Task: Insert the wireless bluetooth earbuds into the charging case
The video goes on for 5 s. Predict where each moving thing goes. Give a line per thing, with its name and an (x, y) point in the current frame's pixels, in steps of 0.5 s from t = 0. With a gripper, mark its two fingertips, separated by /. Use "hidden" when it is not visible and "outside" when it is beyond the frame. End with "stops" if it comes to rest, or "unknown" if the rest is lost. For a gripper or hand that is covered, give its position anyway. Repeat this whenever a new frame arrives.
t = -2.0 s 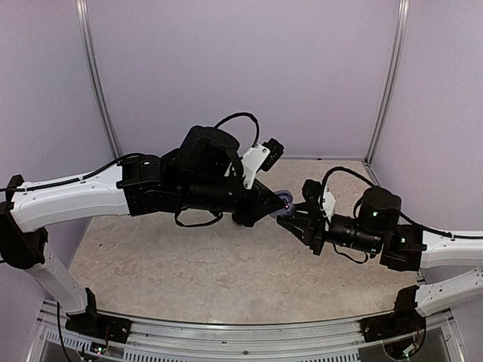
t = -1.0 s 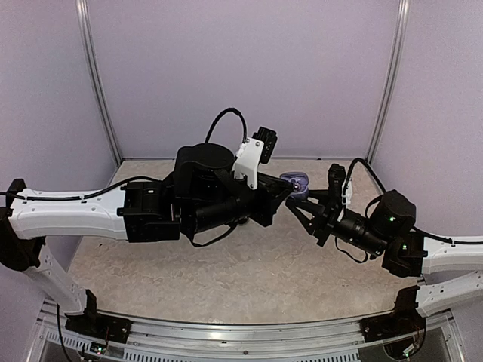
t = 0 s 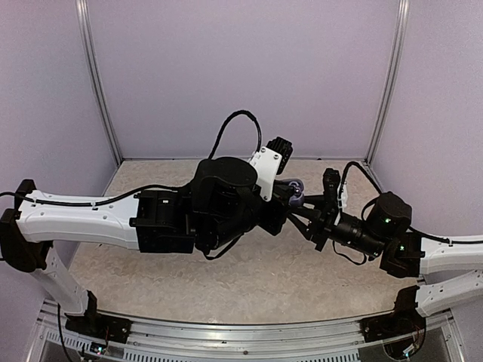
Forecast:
purple charging case: (291, 192) (293, 194) (294, 196) (297, 195) (297, 196) (294, 198) (293, 200) (292, 205) stops
robot's left gripper: (288, 188)/(292, 191) (288, 189)/(294, 193) (288, 191)/(296, 195) (285, 189)/(297, 197) (287, 191)/(297, 197) (289, 194)/(293, 198) (287, 200)/(291, 204) (288, 211)/(290, 215) (282, 210)/(288, 221) (278, 204)/(289, 226) (273, 212)/(283, 237)
robot's right gripper: (284, 208)/(289, 200) (285, 209)/(290, 201) (287, 211)/(291, 203) (290, 211)/(294, 203) (289, 211)/(294, 203) (287, 214)/(291, 206) (286, 216)/(290, 208) (285, 222)/(289, 214) (284, 227)/(288, 218) (285, 224)/(288, 215) (286, 222)/(289, 212)

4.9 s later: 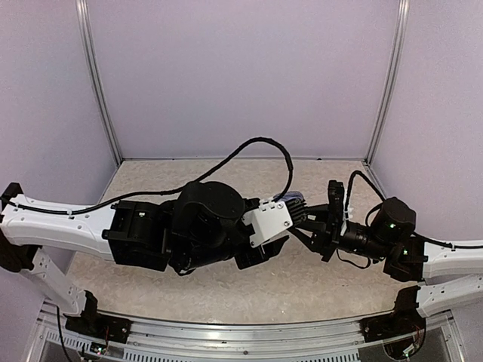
purple charging case: (290, 205) (288, 211) (277, 225) (275, 229) (276, 229) (277, 229) (277, 230) (276, 231) (276, 229) (276, 225) (273, 223)
first purple earbud: hidden (294, 213) (286, 226) (283, 230) (284, 230) (284, 231) (285, 233) (286, 234) (285, 231) (285, 225) (281, 224)
second purple earbud: hidden (280, 217) (270, 233) (266, 237) (267, 236) (268, 236) hidden hidden hidden hidden (263, 228)
robot's left gripper: (277, 213)/(286, 238) (269, 198)/(278, 223) (276, 214)/(279, 227) (275, 218)/(277, 229) (277, 221)/(278, 228) (278, 225)/(279, 229) (280, 232)/(281, 234) (281, 237)/(281, 238) (279, 228)/(281, 235) (263, 211)/(272, 255) (255, 199)/(270, 248)
robot's right gripper: (286, 222)/(289, 213) (284, 230)/(286, 219) (276, 243)/(277, 232) (274, 247)/(274, 235) (275, 248)/(274, 236) (277, 247)/(277, 235) (276, 249)/(276, 237) (276, 249)/(276, 237) (275, 248)/(275, 236) (275, 243)/(275, 232) (273, 242)/(272, 231)

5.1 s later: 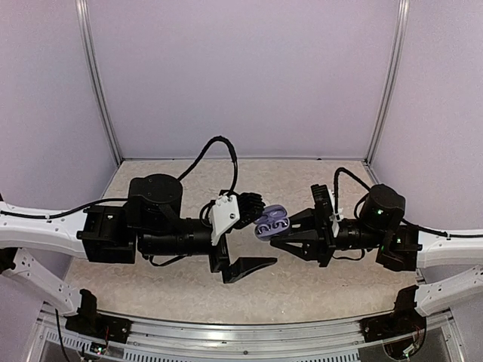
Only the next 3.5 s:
purple charging case: (272, 222) (277, 225) (290, 197) (279, 208) (267, 221) (265, 222) stops
robot's left gripper: (264, 212)/(275, 261) (263, 219)/(274, 273) (213, 167)/(246, 196) (198, 162)/(231, 173) (190, 163)/(224, 171) (196, 164)/(229, 170) (191, 173)/(220, 171) (164, 212)/(192, 206)
robot's right gripper: (272, 241)/(271, 229) (272, 238)/(271, 228) (289, 204)/(292, 202) (275, 217)/(279, 218) (264, 226)/(269, 226) (269, 226)/(284, 226) (301, 183)/(319, 175) (319, 212)/(340, 204)

